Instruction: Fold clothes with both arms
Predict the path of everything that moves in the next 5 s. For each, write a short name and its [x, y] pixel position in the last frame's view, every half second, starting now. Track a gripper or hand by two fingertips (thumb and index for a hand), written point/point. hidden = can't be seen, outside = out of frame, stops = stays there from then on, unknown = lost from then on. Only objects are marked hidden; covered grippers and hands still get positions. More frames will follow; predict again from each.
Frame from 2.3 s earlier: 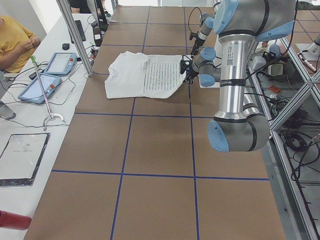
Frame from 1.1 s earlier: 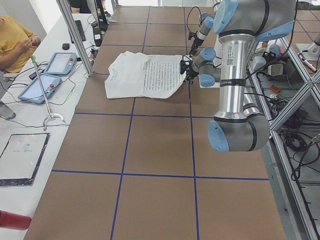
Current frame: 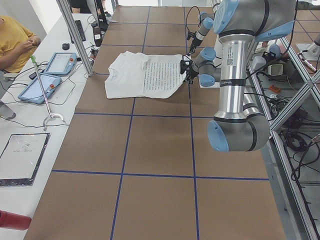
white printed T-shirt: [145, 76] [149, 75] [153, 75] [155, 75] [151, 76] [148, 77] [147, 77] [146, 77] stops
hand on the left: [31, 41]/[34, 44] [21, 31]/[22, 32] [10, 21]/[10, 19] [1, 12]/[0, 9] [1, 13]/[0, 10] [2, 12]/[0, 9] [3, 10]/[0, 6] [3, 10]/[0, 6] [2, 10]/[0, 6] [2, 11]/[0, 7] [5, 12]/[2, 8]
robot's left gripper: [185, 81]/[185, 81] [186, 78]/[186, 78] [194, 63]/[194, 63] [189, 63]/[189, 63] [168, 63]/[168, 62] [148, 63]/[148, 62] [138, 67]/[138, 67] [129, 74]/[129, 74] [122, 86]/[122, 86] [123, 93]/[123, 92] [126, 92]/[128, 88]
robot's right gripper: [188, 56]/[188, 56] [187, 49]/[187, 49] [192, 33]/[192, 33] [187, 26]/[187, 26] [172, 22]/[172, 22] [159, 27]/[159, 27] [148, 30]/[148, 30] [135, 40]/[136, 40] [130, 49]/[130, 49] [133, 51]/[133, 51] [133, 53]/[135, 48]

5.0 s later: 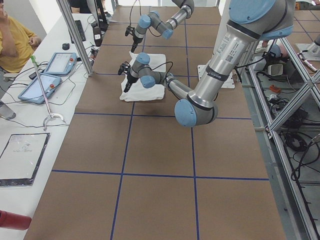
white printed T-shirt: [144, 77] [144, 77] [144, 77] [144, 78] [144, 79] [138, 85] [131, 91] [125, 93] [119, 96] stops
hand on the left: [5, 12]/[2, 8] [6, 12]/[3, 7] [8, 11]/[4, 5] [8, 11]/[4, 6] [7, 12]/[2, 8] [9, 13]/[4, 11] [12, 14]/[6, 13] stops
robot's left gripper: [125, 92]/[127, 88] [139, 99]/[143, 89] [152, 101]/[155, 91] [157, 98]/[158, 94] [157, 97]/[157, 97] [138, 103]/[138, 103] [104, 106]/[104, 106] [90, 99]/[91, 99] [89, 99]/[94, 94] [94, 105]/[101, 96] [95, 117]/[102, 107]
robot's right gripper: [133, 53]/[134, 48] [136, 50]/[138, 42] [137, 50]/[139, 42] [137, 50]/[139, 43] [137, 50]/[139, 43] [137, 50]/[139, 43] [137, 50]/[139, 43] [138, 50]/[140, 43] [135, 55]/[138, 49] [128, 71]/[131, 65] [128, 82]/[130, 76]

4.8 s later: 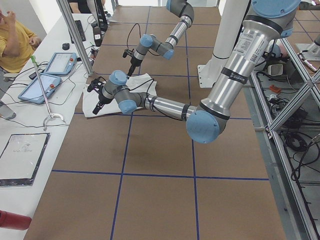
hand on the left: [14, 14]/[7, 11] [14, 14]/[7, 11] [13, 13]/[6, 9] [12, 14]/[5, 9] [10, 14]/[5, 10] [11, 13]/[6, 9] [10, 13]/[5, 9] [9, 13]/[4, 10] [8, 13]/[3, 10] [6, 11]/[2, 7] [3, 9]/[1, 4]
robot's left gripper: [95, 113]/[102, 103] [95, 120]/[103, 109] [96, 122]/[103, 111] [96, 123]/[104, 112] [96, 123]/[104, 112] [97, 123]/[104, 112] [97, 123]/[104, 112] [100, 122]/[107, 111] stops
robot's right gripper: [127, 79]/[130, 73] [127, 83]/[129, 77] [127, 82]/[128, 77] [128, 84]/[129, 79] [128, 82]/[128, 81] [130, 76]/[130, 76] [131, 73]/[132, 69] [136, 73]/[139, 67] [146, 77]/[151, 72] [150, 80]/[156, 75] [151, 80]/[155, 76]

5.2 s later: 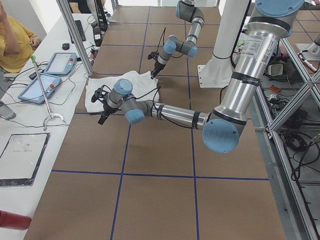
white printed T-shirt: [121, 92] [121, 92] [121, 92] [121, 92] [121, 92] [121, 92] [121, 92] [121, 92] [122, 91] [125, 90] [139, 84]
hand on the left: [2, 8]/[0, 3] [2, 10]/[0, 5] [3, 11]/[0, 7] [6, 12]/[1, 8] [7, 13]/[1, 9] [9, 14]/[3, 11] [12, 15]/[6, 13] [19, 21]/[16, 21] [27, 29]/[27, 31] [33, 35]/[37, 39] [34, 37]/[38, 40]
robot's left gripper: [100, 123]/[107, 112] [101, 122]/[108, 111] [106, 114]/[112, 103] [128, 110]/[130, 98] [149, 104]/[147, 94] [151, 101]/[149, 93] [152, 103]/[150, 95] [154, 103]/[152, 96] [154, 99]/[154, 98] [158, 85]/[158, 84] [170, 72]/[170, 72]
robot's right gripper: [152, 79]/[153, 78] [152, 78]/[152, 78] [151, 77]/[151, 77] [151, 76]/[151, 76] [151, 76]/[151, 76] [151, 76]/[151, 76] [151, 76]/[151, 76] [151, 76]/[151, 76] [151, 76]/[151, 76] [154, 69]/[154, 69] [168, 56]/[168, 56]

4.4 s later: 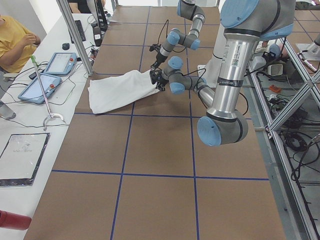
white printed T-shirt: [122, 91] [136, 85] [149, 80] [151, 81] [149, 84] [145, 86] [141, 89] [138, 90] stops
robot's left gripper: [157, 89]/[157, 88] [167, 75]/[167, 74] [179, 64]/[179, 64] [179, 61]/[179, 61] [164, 67]/[164, 67] [142, 76]/[142, 75] [129, 86]/[129, 85] [121, 90]/[121, 90] [115, 93]/[117, 86] [112, 99]/[116, 88] [111, 99]/[116, 89]
robot's right gripper: [152, 72]/[153, 72] [165, 58]/[165, 58] [174, 51]/[174, 51] [171, 52]/[171, 52] [159, 56]/[159, 56] [143, 64]/[143, 64] [136, 68]/[136, 68] [134, 69]/[134, 69] [131, 70]/[134, 66] [136, 78]/[140, 71] [135, 80]/[138, 72]

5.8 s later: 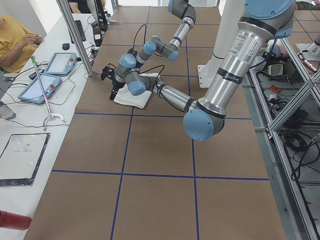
robot's left gripper: [111, 99]/[116, 89] [111, 99]/[116, 89] [112, 100]/[116, 89] [112, 100]/[116, 90] [113, 100]/[117, 89] [115, 99]/[119, 89] [116, 105]/[123, 95] [111, 133]/[121, 121] [126, 175]/[133, 159] [149, 185]/[152, 167] [152, 177]/[155, 159]
robot's right gripper: [128, 76]/[131, 72] [131, 78]/[133, 74] [131, 76]/[131, 75] [126, 70]/[126, 70] [124, 70]/[125, 68] [124, 68]/[128, 62] [129, 52]/[131, 45] [136, 28]/[135, 22] [152, 12]/[150, 7] [164, 5]/[162, 0] [167, 5]/[166, 1]

